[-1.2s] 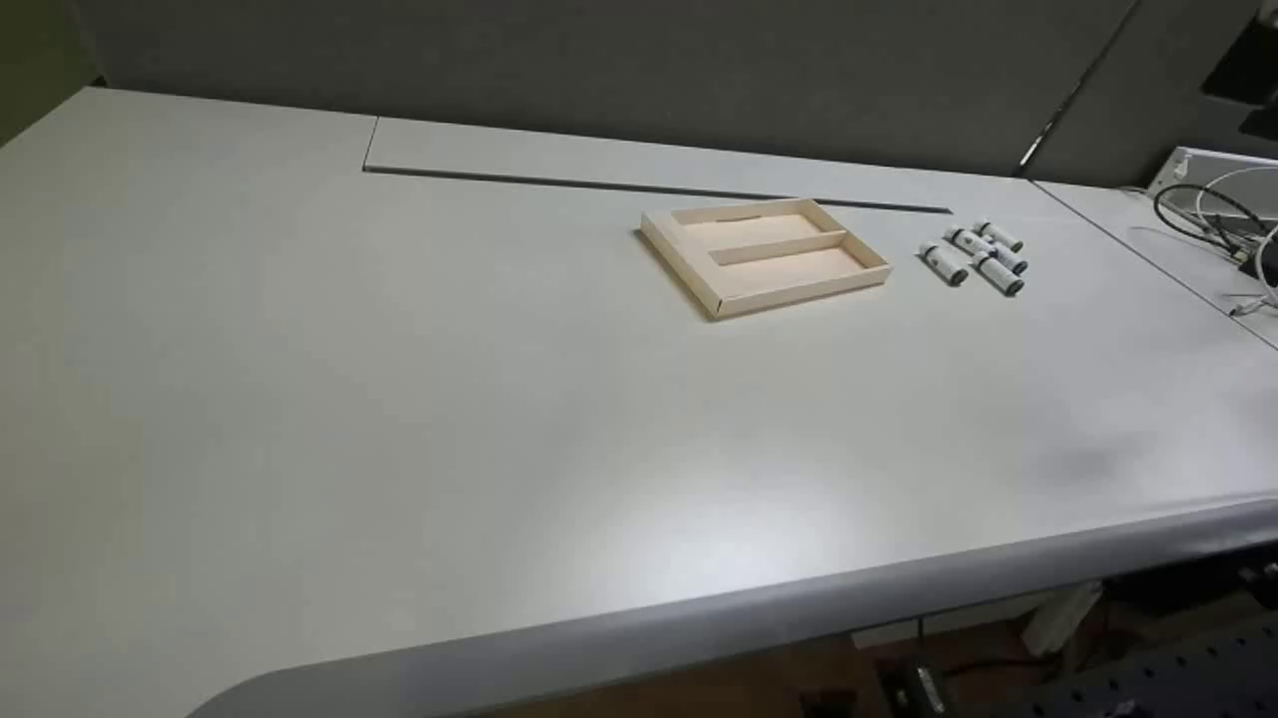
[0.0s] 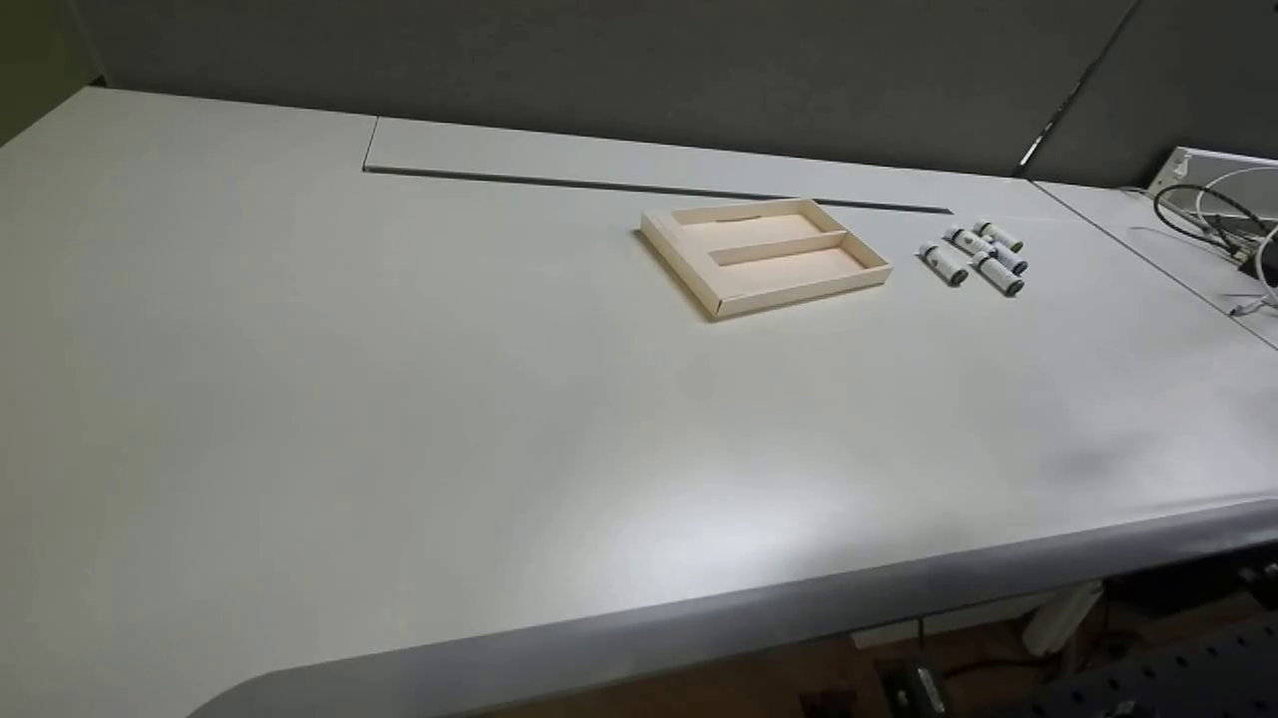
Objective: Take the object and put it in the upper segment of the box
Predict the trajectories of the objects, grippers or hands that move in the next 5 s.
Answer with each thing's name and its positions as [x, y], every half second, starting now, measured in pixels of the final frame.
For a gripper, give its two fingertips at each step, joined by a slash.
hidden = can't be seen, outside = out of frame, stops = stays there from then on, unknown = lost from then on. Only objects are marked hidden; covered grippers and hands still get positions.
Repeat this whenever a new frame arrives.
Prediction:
gripper: outside outside outside outside [1116, 64]/[1066, 56] [1047, 165]/[999, 165] [1046, 174]/[996, 172] [1015, 208]/[967, 199] [986, 246]/[939, 240] [964, 268]/[926, 266] [948, 264]/[934, 263]

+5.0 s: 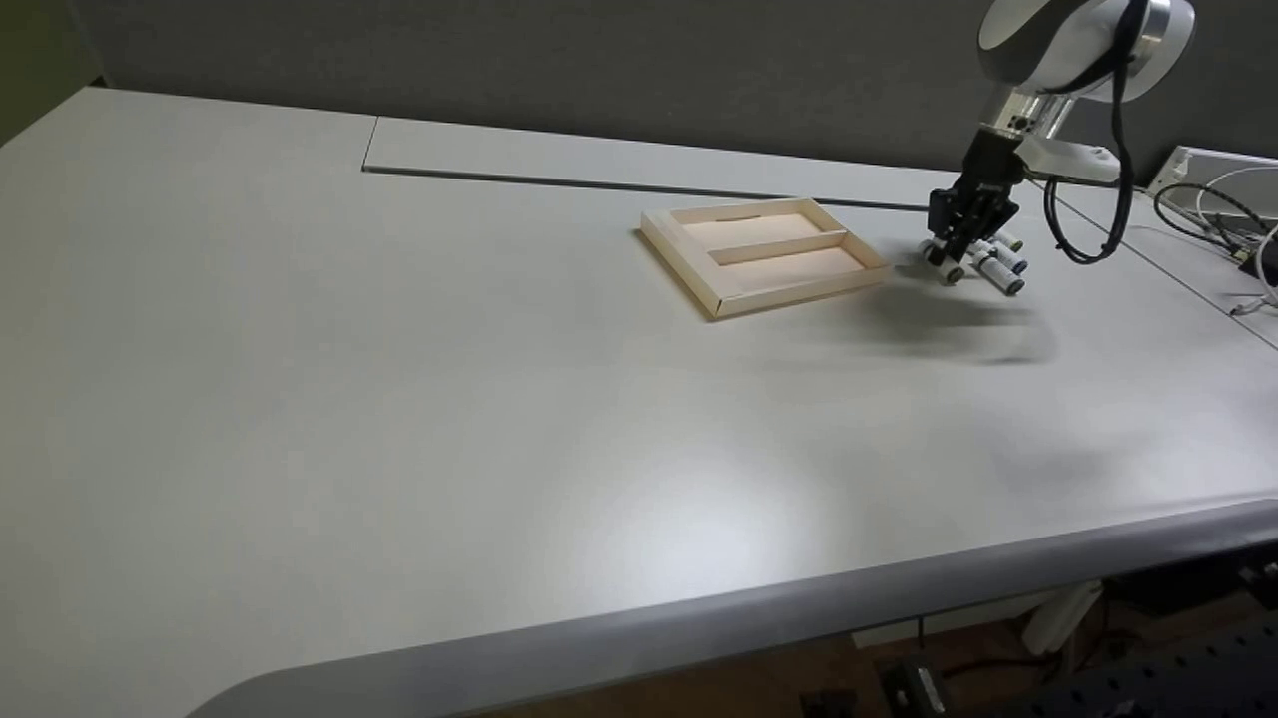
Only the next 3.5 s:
small white bottle with dark cap: [940, 263] [899, 229] [857, 195] [830, 197] [823, 213] [819, 217] stops
gripper: [948, 264]/[934, 263] [925, 235]/[912, 234] [864, 201]/[851, 200] [834, 203]/[821, 203] [827, 217]/[814, 217] [826, 215]/[813, 214] [820, 227]/[808, 226] [821, 225]/[803, 224]

